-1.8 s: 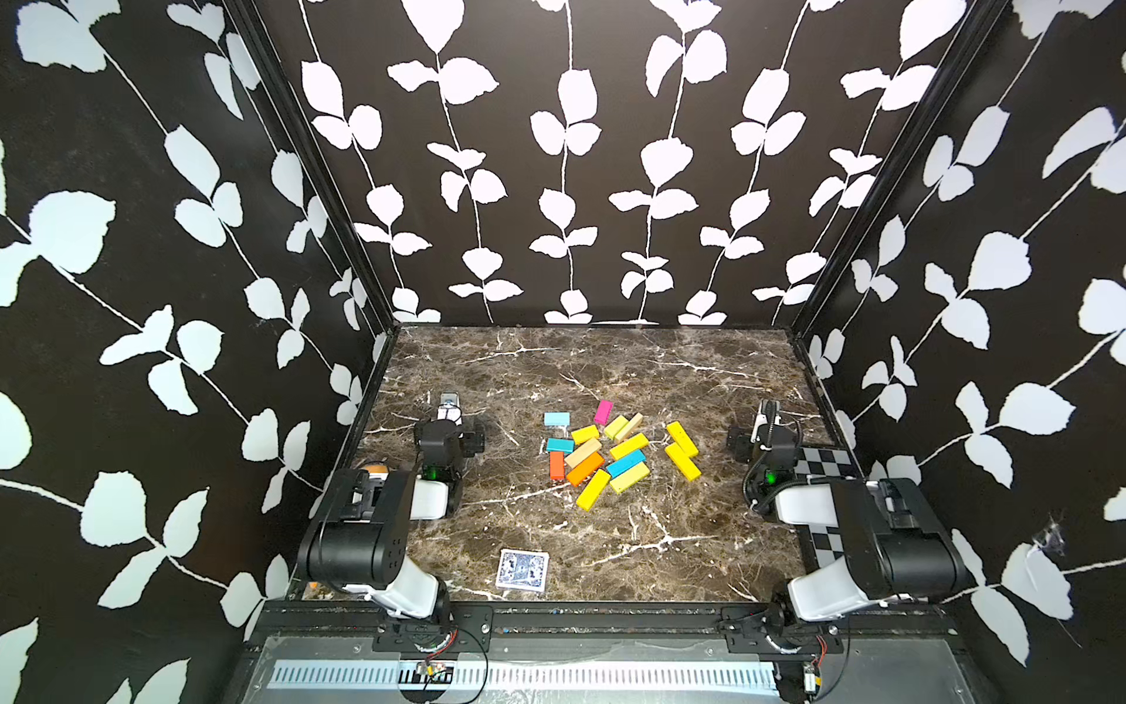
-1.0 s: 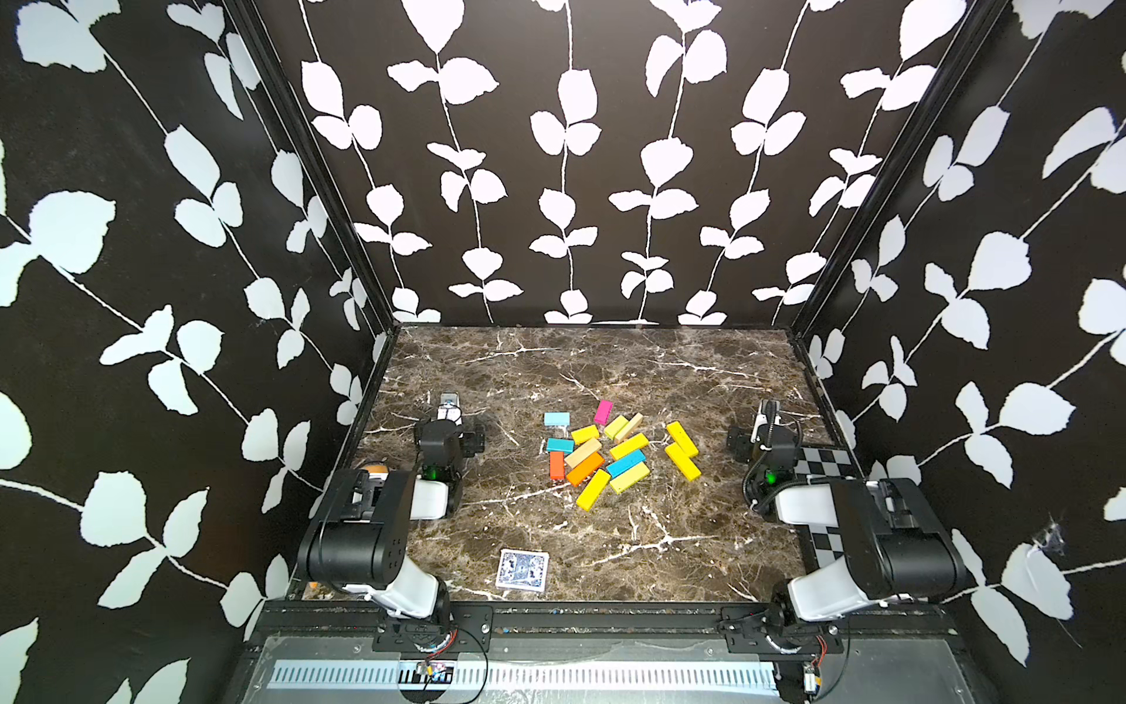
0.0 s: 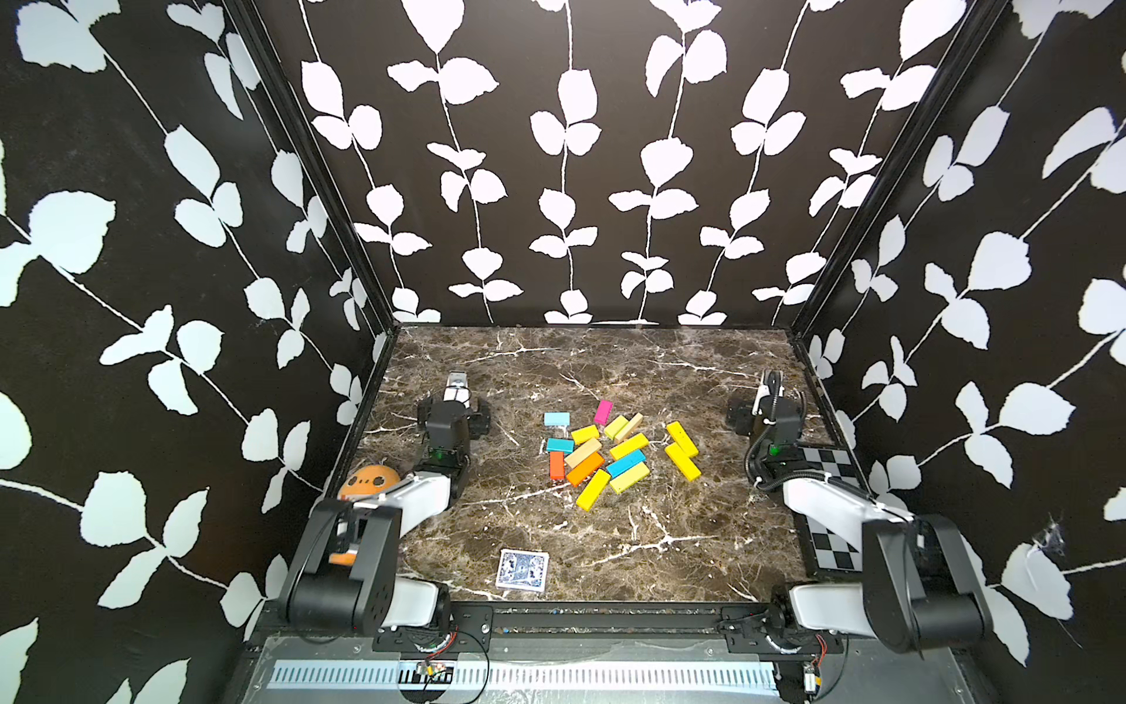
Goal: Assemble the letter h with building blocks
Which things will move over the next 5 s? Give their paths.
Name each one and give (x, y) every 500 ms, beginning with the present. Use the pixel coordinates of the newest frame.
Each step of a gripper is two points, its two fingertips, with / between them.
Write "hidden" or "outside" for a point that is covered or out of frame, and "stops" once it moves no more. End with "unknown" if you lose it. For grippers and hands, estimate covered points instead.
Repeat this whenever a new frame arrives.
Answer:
long yellow block: (593, 489) (593, 489) (593, 489) (593, 489) (593, 489) hidden hidden hidden hidden (531, 458) (526, 463)
robot's left gripper: (435, 398)/(478, 400) (441, 384)/(480, 365) (479, 391)/(511, 374) (564, 460)/(598, 465) (573, 483)/(609, 505) (585, 486)/(614, 506) (584, 489)/(607, 507) (589, 490)/(601, 499) (589, 479)/(599, 486) (531, 453)/(542, 455) (520, 468)/(530, 469)
robot's right gripper: (737, 393)/(782, 400) (771, 391)/(808, 421) (705, 403)/(745, 418) (651, 439)/(688, 439) (640, 451)/(680, 448) (642, 449)/(682, 448) (643, 447)/(683, 447) (647, 447)/(688, 448) stops

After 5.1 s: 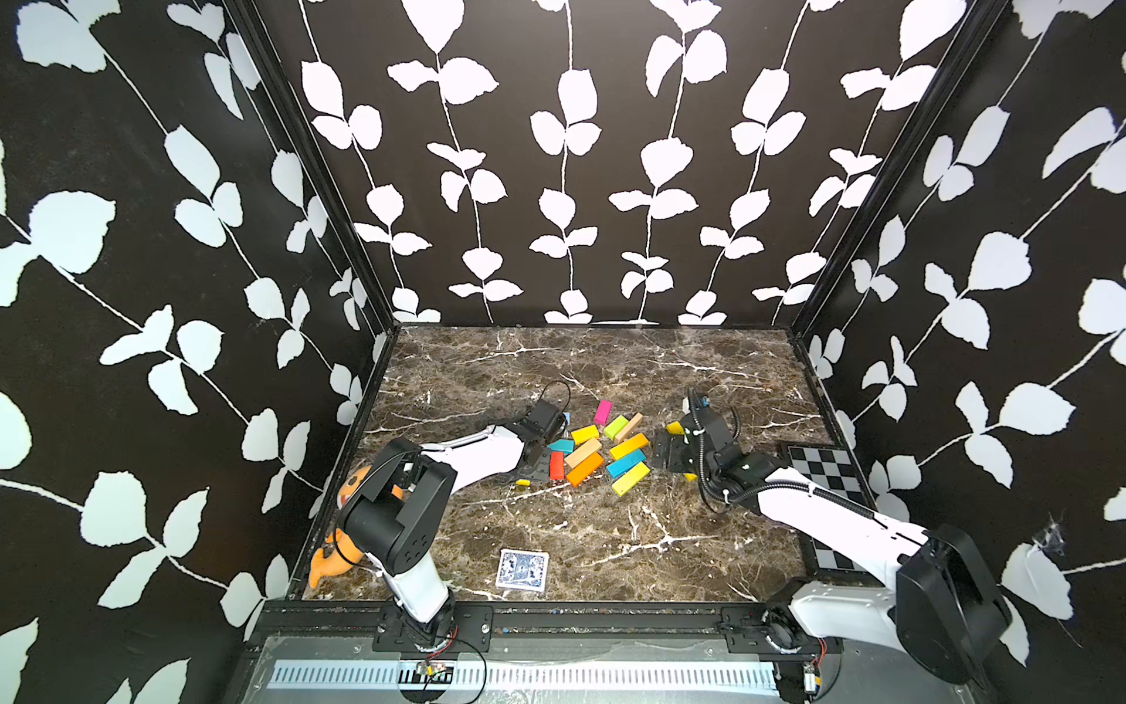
orange block: (586, 468) (586, 468) (586, 468) (586, 468) (587, 466) (589, 441) (587, 412) (584, 409) hidden hidden (582, 410)
tan wooden block: (582, 452) (582, 452) (582, 452) (582, 452) hidden hidden hidden (575, 403) hidden hidden (575, 403)
short yellow block: (584, 435) (584, 435) (584, 435) (584, 435) hidden hidden hidden (563, 401) stops
magenta block: (603, 414) (603, 414) (603, 414) (603, 414) (603, 414) hidden hidden (591, 382) stops
short lime-yellow block: (614, 426) (614, 426) (614, 426) (614, 426) (614, 426) hidden (603, 387) stops
tan wooden block: (628, 428) (628, 428) (628, 428) (628, 428) (628, 428) hidden hidden (619, 391) stops
long golden-yellow block: (628, 447) (628, 447) (628, 447) (628, 447) hidden hidden (617, 401) stops
long teal block: (625, 463) (625, 463) (625, 463) (625, 463) (623, 462) (619, 439) (617, 416) stops
long pale yellow block: (628, 477) (628, 477) (628, 477) (628, 477) hidden hidden hidden (619, 422) stops
robot's left gripper: (520, 467)/(530, 468) (518, 466)/(529, 467) (509, 459)/(541, 460) (549, 469)/(574, 475) (550, 489)/(575, 496) (567, 458)/(582, 463) (568, 420)/(585, 423) (568, 450)/(596, 457) (551, 456)/(581, 464) (551, 452)/(574, 459) (573, 459)/(582, 464)
robot's right gripper: (652, 441)/(692, 446) (653, 441)/(692, 446) (651, 448)/(690, 451) (620, 485)/(648, 479) (606, 498)/(632, 491) (596, 467)/(617, 463) (591, 435)/(617, 432) (598, 439)/(630, 437) (602, 449)/(634, 448) (606, 449)/(639, 448) (613, 445)/(647, 444)

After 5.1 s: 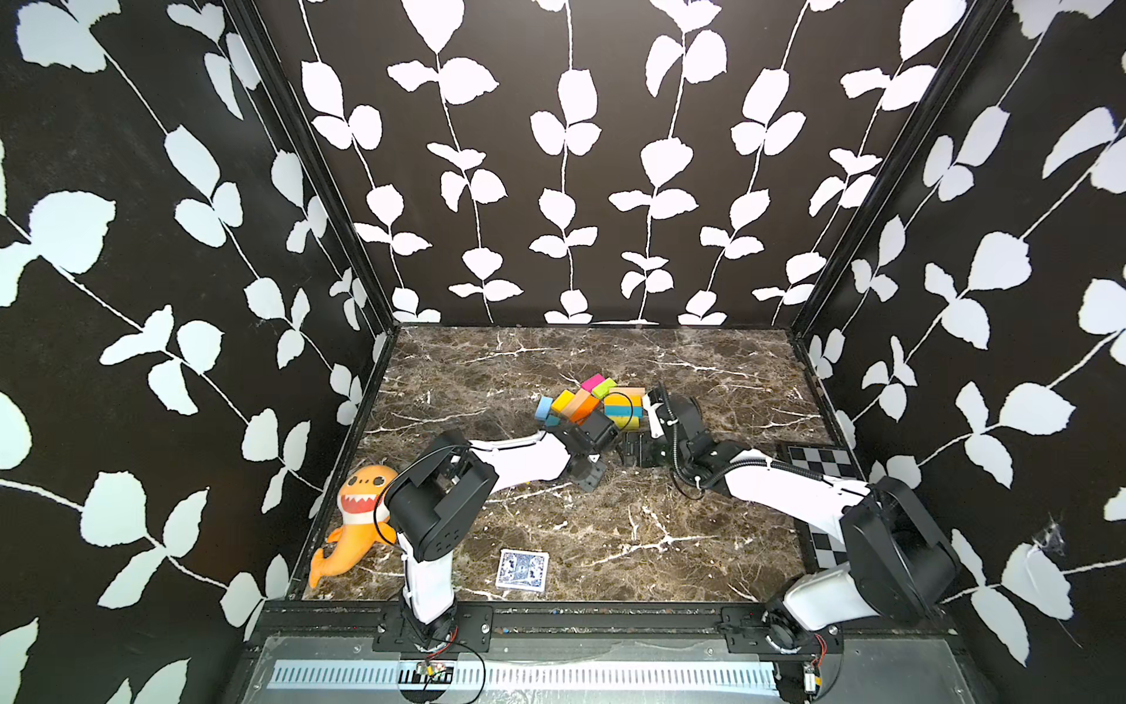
robot's left gripper: (580, 470)/(589, 476) (576, 481)/(604, 500) (595, 499)/(624, 516) (566, 484)/(597, 497) (564, 482)/(598, 494) (572, 469)/(603, 480) (578, 465)/(601, 474) (543, 479)/(569, 484) (514, 501)/(540, 502) (519, 496)/(544, 497) (514, 490)/(539, 490)
robot's right gripper: (615, 442)/(649, 442) (618, 439)/(653, 439) (630, 438)/(665, 441) (635, 439)/(670, 443) (638, 438)/(673, 442) (642, 436)/(677, 441) stops

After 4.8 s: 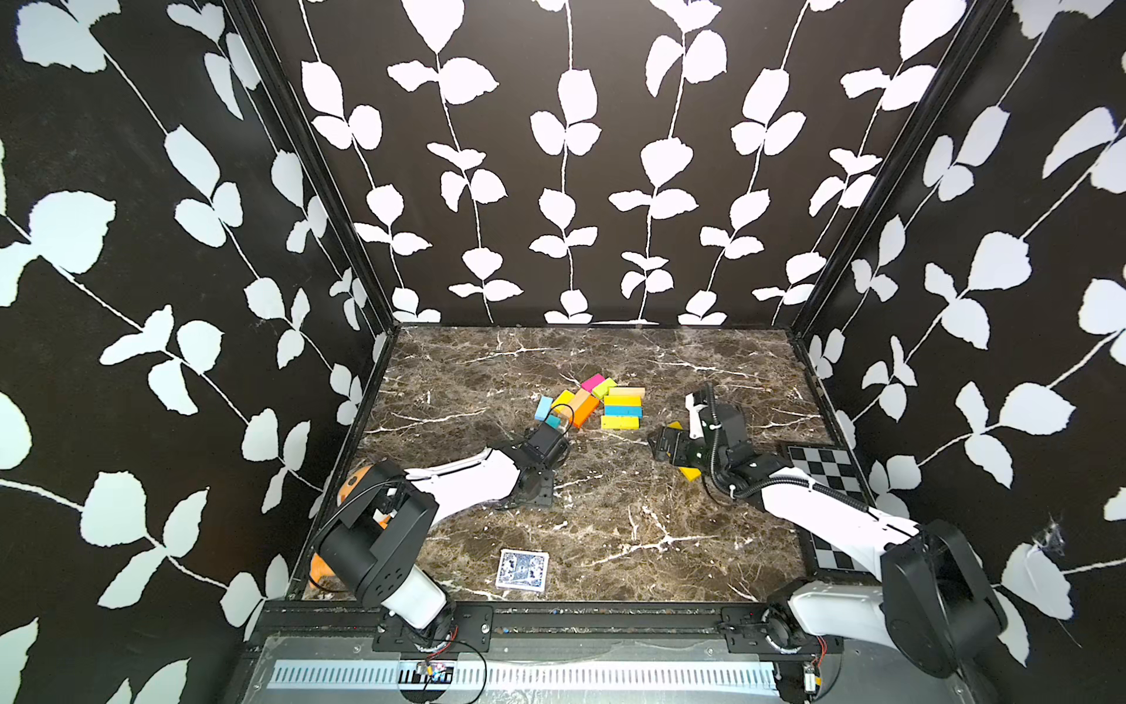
short teal block: (549, 428) (549, 428) (549, 428) hidden hidden hidden (547, 429) (547, 430) (551, 433) (573, 449) (590, 482)
robot's left gripper: (518, 493)/(543, 494) (513, 488)/(538, 489) (517, 482)/(541, 483) (514, 480)/(545, 482) (519, 453)/(554, 454) (520, 443)/(554, 443) (548, 422)/(574, 425) (544, 422)/(569, 428) (544, 425)/(566, 431) (569, 434)/(579, 439) (595, 481)/(605, 490)

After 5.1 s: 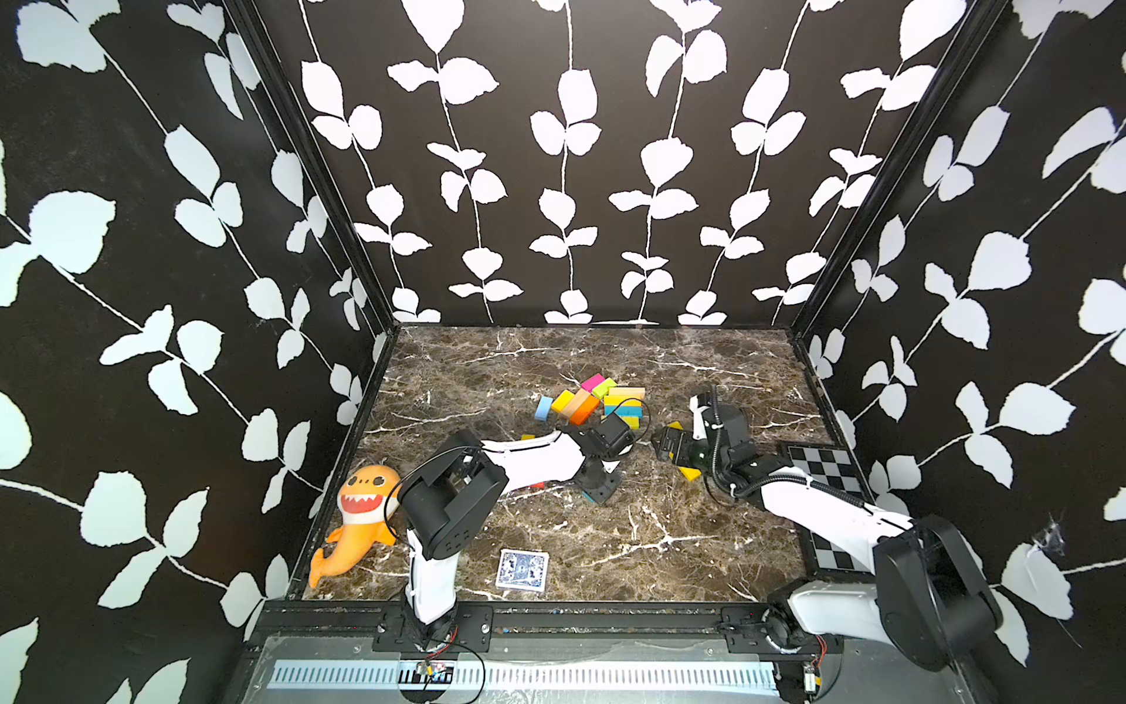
robot's left gripper: (593, 481)/(607, 493) (585, 439)/(623, 462) (549, 431)/(592, 452) (532, 437)/(575, 458) (519, 445)/(562, 467) (504, 451)/(549, 469) stops
robot's right gripper: (652, 437)/(685, 446) (621, 472)/(654, 467) (594, 498)/(627, 481) (595, 503)/(629, 488) (579, 485)/(619, 477) (568, 479)/(609, 482) (573, 488)/(611, 493) (574, 485)/(598, 487) (553, 479)/(577, 480) (549, 479)/(572, 481) (544, 481)/(573, 482)

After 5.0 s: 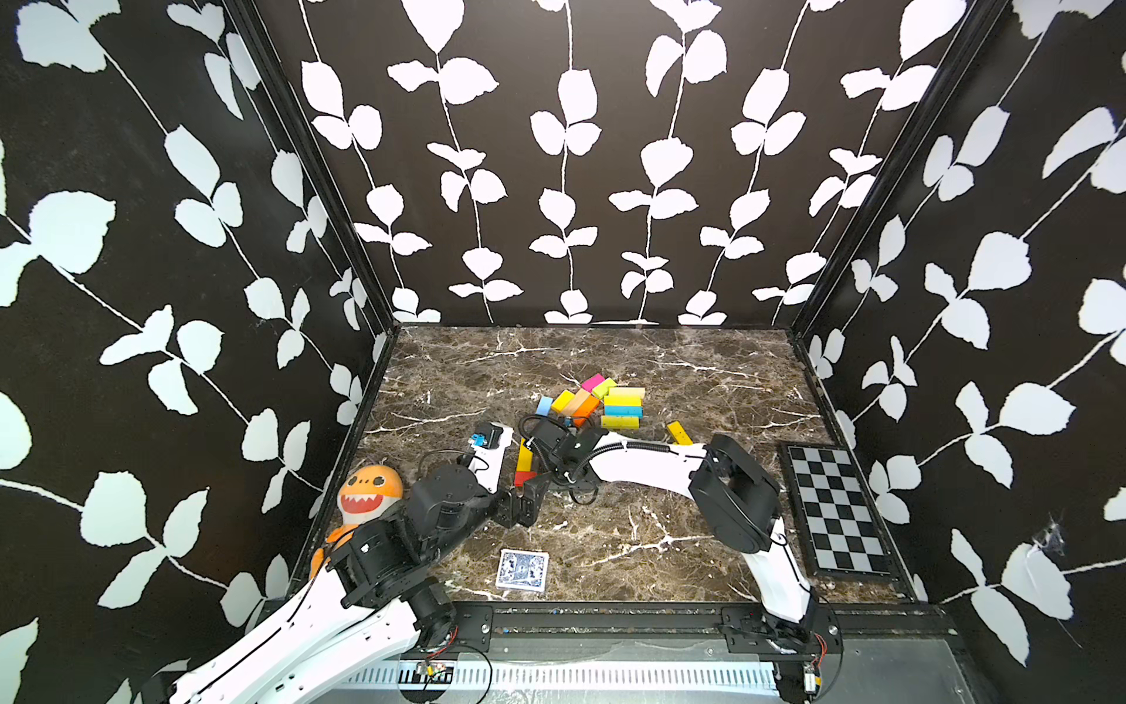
robot's left gripper: (506, 457)/(550, 475) (507, 457)/(551, 476) (503, 456)/(547, 473) (504, 457)/(549, 474) (505, 457)/(549, 474) (505, 457)/(549, 474) (506, 457)/(550, 474) (511, 460)/(556, 473) (501, 445)/(545, 449) (490, 447)/(535, 452) (487, 449)/(531, 455)
robot's right gripper: (543, 481)/(573, 482) (542, 479)/(574, 481) (543, 464)/(580, 467) (546, 473)/(579, 478) (540, 478)/(571, 483) (536, 479)/(567, 485) (533, 476)/(565, 482) (575, 451)/(607, 458) (541, 444)/(571, 446) (507, 442)/(535, 443) (507, 448)/(536, 449)

